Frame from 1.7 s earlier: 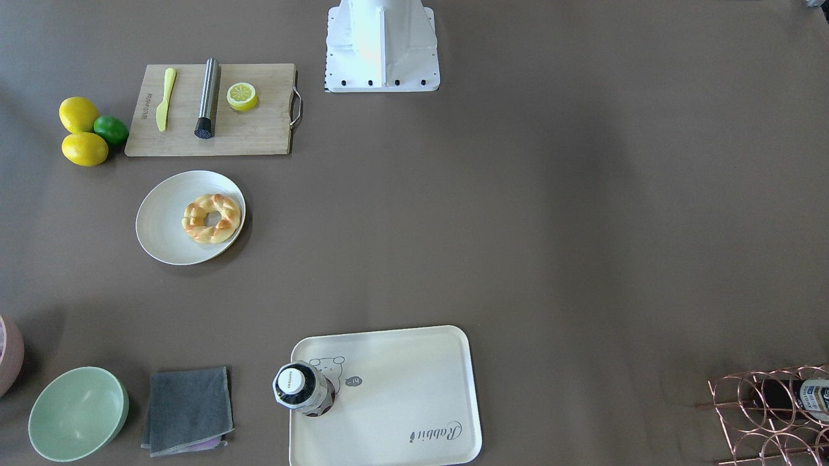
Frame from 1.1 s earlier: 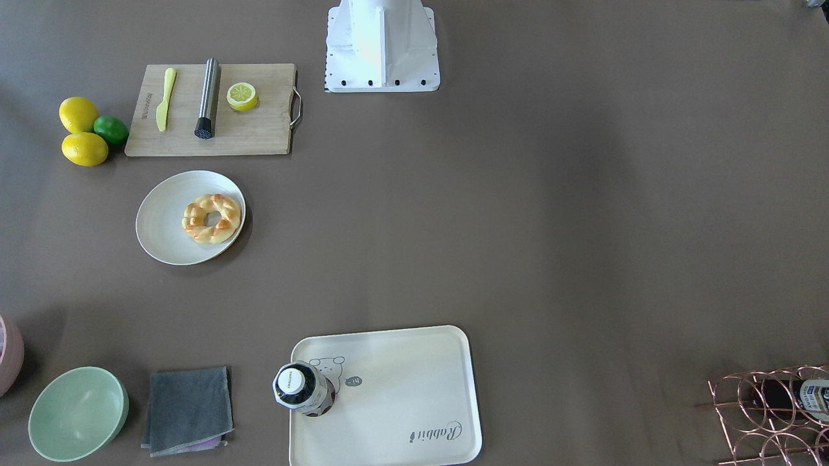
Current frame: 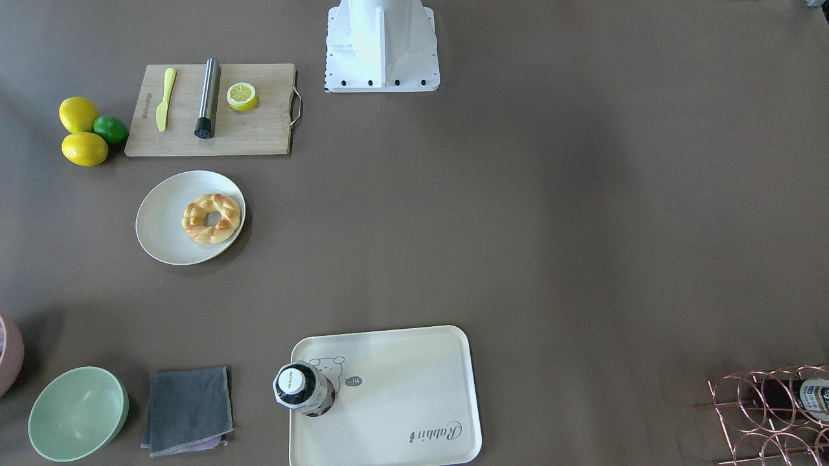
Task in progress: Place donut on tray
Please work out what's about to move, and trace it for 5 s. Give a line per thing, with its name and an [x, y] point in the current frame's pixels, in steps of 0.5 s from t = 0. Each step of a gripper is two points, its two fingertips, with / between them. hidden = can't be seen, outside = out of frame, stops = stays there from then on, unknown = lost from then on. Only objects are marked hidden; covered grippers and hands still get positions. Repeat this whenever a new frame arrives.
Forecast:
white plate: [190, 217] [190, 217] [190, 217] [190, 217] [190, 218] [190, 219] [190, 220] [201, 223] [216, 225] [288, 212] [352, 199]
golden braided donut: [211, 219] [211, 219] [211, 219] [211, 219] [211, 221] [210, 225] [210, 229] [221, 231] [236, 232] [306, 221] [367, 210]
robot's right gripper: outside [36, 222]/outside [102, 221]/[57, 230] [150, 222]/[108, 229] [161, 221]/[121, 227] [151, 225]/[140, 227] [142, 224]/[141, 224] [140, 220]/[139, 221] [159, 233]/[158, 233] [222, 235]/[221, 236] [298, 196]/[297, 196]

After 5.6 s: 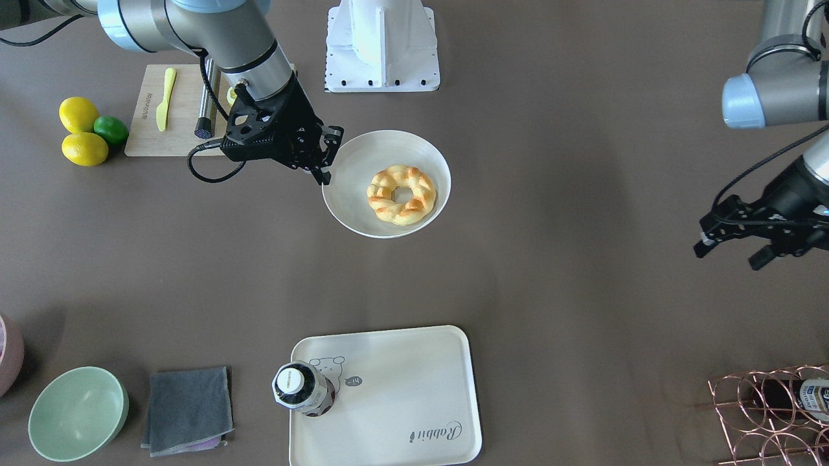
white plate: [386, 184] [387, 185] [393, 183] [404, 179] [405, 178] [406, 178] [407, 177] [406, 178] [408, 179] [413, 180] [418, 181]
golden braided donut: [402, 194] [402, 196] [407, 194] [418, 189] stops
robot's left gripper: [764, 269]/[711, 257] [607, 234]/[560, 222] [543, 215]/[497, 203] [515, 204]/[470, 191] [487, 198]/[456, 188] [474, 191]/[452, 184] [465, 187]/[453, 183] [461, 186]/[457, 185] [462, 186]/[459, 185] [466, 188]/[464, 188] [469, 186]/[467, 185]
robot's right gripper: [327, 182]/[325, 182] [327, 182]/[325, 182] [338, 176]/[336, 176] [347, 173]/[345, 173] [347, 172]/[346, 172] [347, 172]/[346, 172] [348, 172]/[347, 172] [347, 173]/[346, 173] [347, 174]/[345, 174] [346, 175]/[343, 175] [362, 170]/[343, 171]

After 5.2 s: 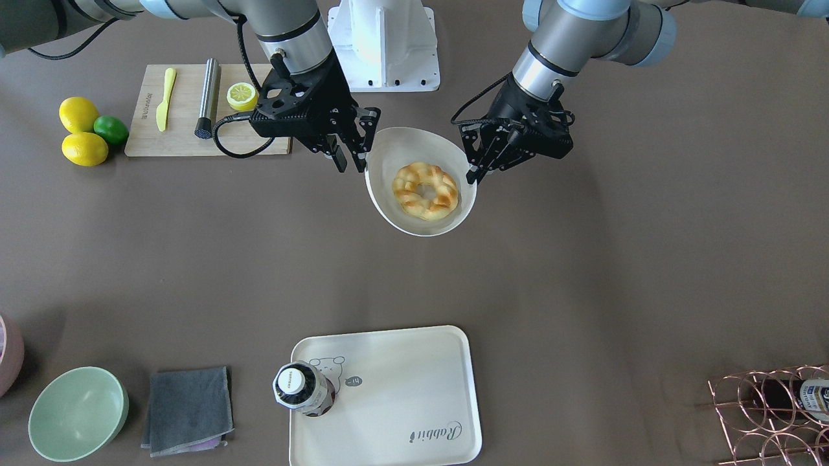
white plate: [420, 181] [419, 185] [419, 189] [422, 194] [429, 196] [456, 201] [475, 215] [475, 239] [466, 272] [434, 324] [421, 366]
golden braided donut: [425, 190] [422, 191] [418, 191] [412, 198] [419, 199] [447, 205] [466, 219] [465, 243] [455, 275] [425, 328] [413, 370]
robot's left gripper: [469, 186]/[467, 186] [469, 187]/[467, 187] [470, 190]/[468, 189] [474, 197]/[471, 197] [478, 198]/[475, 198] [507, 200]/[504, 200] [537, 210]/[534, 210] [534, 219]/[532, 218] [525, 261]/[522, 261] [493, 302]/[491, 302] [477, 339]/[475, 340]
robot's right gripper: [363, 169]/[345, 169] [363, 169]/[345, 169] [359, 172]/[340, 172] [362, 172]/[329, 172] [359, 174]/[314, 173] [312, 188]/[260, 184] [244, 208]/[191, 203] [148, 225]/[90, 220] [82, 239]/[20, 235] [40, 231]/outside [22, 225]/outside

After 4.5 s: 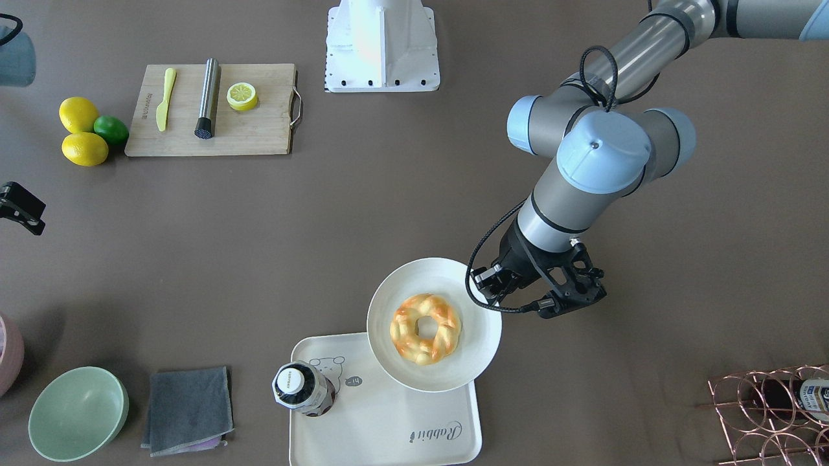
white plate: [434, 325] [421, 366] [411, 391] stops
golden braided donut: [425, 329] [412, 370] [403, 396] [402, 398] [402, 398] [405, 399] stops
robot's left gripper: [492, 302]/[490, 303] [477, 339]/[475, 340] [462, 362]/[460, 363] [454, 359]/[452, 360] [459, 360]/[447, 367] [481, 342]/[438, 363] [545, 293]/[500, 308] [621, 226]/[571, 236] [788, 197]/[733, 201] outside/[828, 185] outside
robot's right gripper: [39, 230]/outside [22, 225]/outside [15, 226]/outside [14, 227]/outside [13, 228]/outside [2, 228]/outside outside outside outside stops

